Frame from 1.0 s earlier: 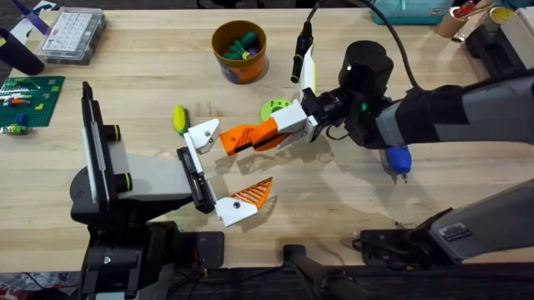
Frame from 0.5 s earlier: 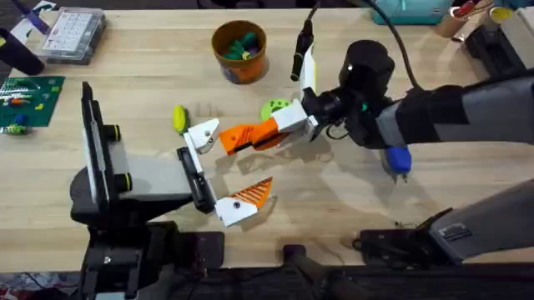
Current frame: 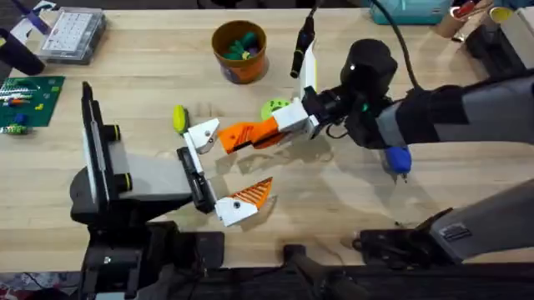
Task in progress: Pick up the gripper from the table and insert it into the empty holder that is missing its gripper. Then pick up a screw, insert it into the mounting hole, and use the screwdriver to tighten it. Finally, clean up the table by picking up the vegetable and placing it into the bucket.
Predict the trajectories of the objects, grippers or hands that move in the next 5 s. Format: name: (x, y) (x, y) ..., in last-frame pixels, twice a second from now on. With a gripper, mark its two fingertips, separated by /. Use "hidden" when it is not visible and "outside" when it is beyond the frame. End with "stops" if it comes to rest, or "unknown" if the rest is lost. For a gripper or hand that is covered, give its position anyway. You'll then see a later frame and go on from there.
orange gripper finger: (244, 136) (239, 139) (238, 139) (236, 139) (235, 139) (231, 136) (228, 133) (221, 130) (217, 131) stops
robot's right gripper: (253, 141)/(253, 141) (250, 144)/(250, 144) (249, 142)/(249, 142) (248, 142)/(248, 142) (243, 145)/(243, 145) (237, 142)/(237, 142) (233, 137)/(233, 137) (227, 133)/(227, 133) (221, 134)/(221, 134) stops

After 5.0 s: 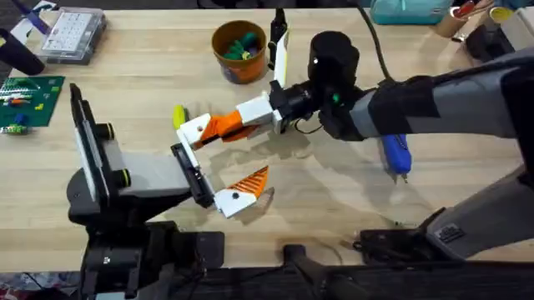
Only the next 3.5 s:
robot's right gripper: (220, 133)/(220, 133) (210, 130)/(219, 142) (209, 126)/(220, 140) (234, 83)/(239, 101) (244, 70)/(262, 87) (281, 70)/(312, 67) (292, 102)/(326, 87) (290, 108)/(325, 92)

